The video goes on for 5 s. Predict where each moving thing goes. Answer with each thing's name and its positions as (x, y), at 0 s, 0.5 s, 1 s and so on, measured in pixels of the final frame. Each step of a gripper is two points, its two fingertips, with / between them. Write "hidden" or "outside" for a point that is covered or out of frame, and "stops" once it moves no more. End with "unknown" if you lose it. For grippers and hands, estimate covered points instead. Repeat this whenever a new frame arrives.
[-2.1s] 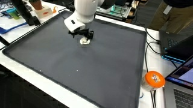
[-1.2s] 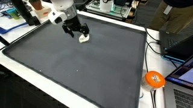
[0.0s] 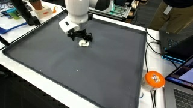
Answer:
white dough lump: (84, 43) (86, 42) (81, 40) (83, 42) stops
gripper: (74, 41)/(86, 43) (79, 40)/(91, 42) (71, 36)/(83, 39) (70, 27)/(83, 28) (70, 19)/(84, 21) (68, 27)/(80, 31) (69, 33)/(80, 38) (72, 35)/(82, 41) (74, 37)/(84, 43) (77, 36)/(87, 42) (77, 37)/(87, 42)

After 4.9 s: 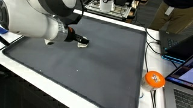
gripper: (78, 37)/(88, 42) (77, 37)/(87, 42) (73, 35)/(83, 42) (77, 23)/(88, 31) (78, 22)/(88, 30) (77, 32)/(85, 40) (81, 25)/(89, 34) (80, 27)/(87, 36) (77, 34)/(84, 42) (79, 35)/(87, 41) (76, 34)/(84, 41)

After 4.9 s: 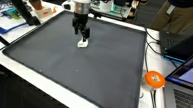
gripper: (77, 35)/(84, 41) (72, 31)/(80, 39) (72, 27)/(80, 35) (77, 28)/(84, 36) (86, 28)/(95, 33) (86, 29)/(95, 35) (89, 29)/(99, 34) (90, 29)/(100, 34) (90, 30)/(99, 34) (88, 33)/(95, 39) (85, 34)/(92, 40)

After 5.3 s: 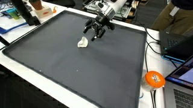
gripper: (85, 34)/(93, 41) (88, 30)/(96, 36) (88, 19)/(97, 21) (90, 21)/(100, 24) (93, 21)/(104, 24) (93, 20)/(103, 24) (87, 10)/(99, 17) outside outside/(99, 3) (83, 14)/(96, 20) (78, 27)/(89, 35)

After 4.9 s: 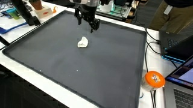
white dough lump: (83, 42) (83, 42) (83, 42) (82, 43) (81, 43) (81, 43) (83, 41) (87, 40) (91, 43) stops
gripper: (80, 25)/(91, 32) (78, 31)/(88, 39) (79, 37)/(88, 44) (79, 43)/(85, 47) (82, 44)/(83, 44) (82, 43)/(85, 45) (80, 38)/(90, 44) (88, 39)/(100, 43) (84, 40)/(95, 45) (79, 32)/(93, 38) (83, 18)/(98, 23)

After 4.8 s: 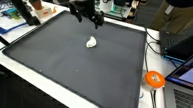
gripper: (80, 22)/(95, 28) (84, 23)/(99, 27) (84, 25)/(99, 29) (87, 29)/(100, 34) (87, 35)/(99, 42) (87, 36)/(99, 42) (86, 36)/(98, 43) (82, 37)/(94, 45) (81, 39)/(93, 46) (81, 42)/(93, 49) (81, 44)/(92, 51)

